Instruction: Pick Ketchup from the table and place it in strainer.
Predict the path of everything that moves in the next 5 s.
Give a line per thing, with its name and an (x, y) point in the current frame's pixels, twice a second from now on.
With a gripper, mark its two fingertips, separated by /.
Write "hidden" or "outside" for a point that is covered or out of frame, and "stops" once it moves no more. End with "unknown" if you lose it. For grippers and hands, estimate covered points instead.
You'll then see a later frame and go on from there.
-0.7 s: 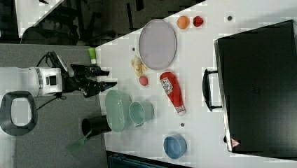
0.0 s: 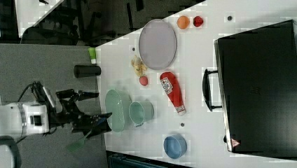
red ketchup bottle: (173, 91) (173, 91) (173, 91) (173, 91) (173, 91) (167, 92) (162, 92) (155, 92) (135, 96) (114, 99) (104, 104)
black two-finger gripper: (99, 95)/(112, 114) (123, 98)/(133, 107) (145, 97)/(152, 97) (159, 90)/(165, 90) (173, 93)/(178, 93) (169, 93)/(173, 93) (165, 93)/(169, 93) (158, 93)/(162, 94) (137, 97)/(141, 98) (116, 101)/(120, 101) (106, 106)/(110, 106)

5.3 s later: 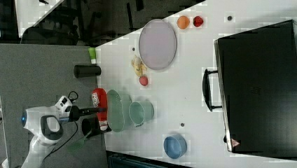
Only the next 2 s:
red ketchup bottle: (100, 107) (108, 107) (114, 108) (118, 109) (120, 110)
black two-finger gripper: (103, 110)/(107, 110) (109, 111)/(112, 111) (108, 111)/(112, 111) (97, 109)/(104, 108) (92, 109)/(100, 107)

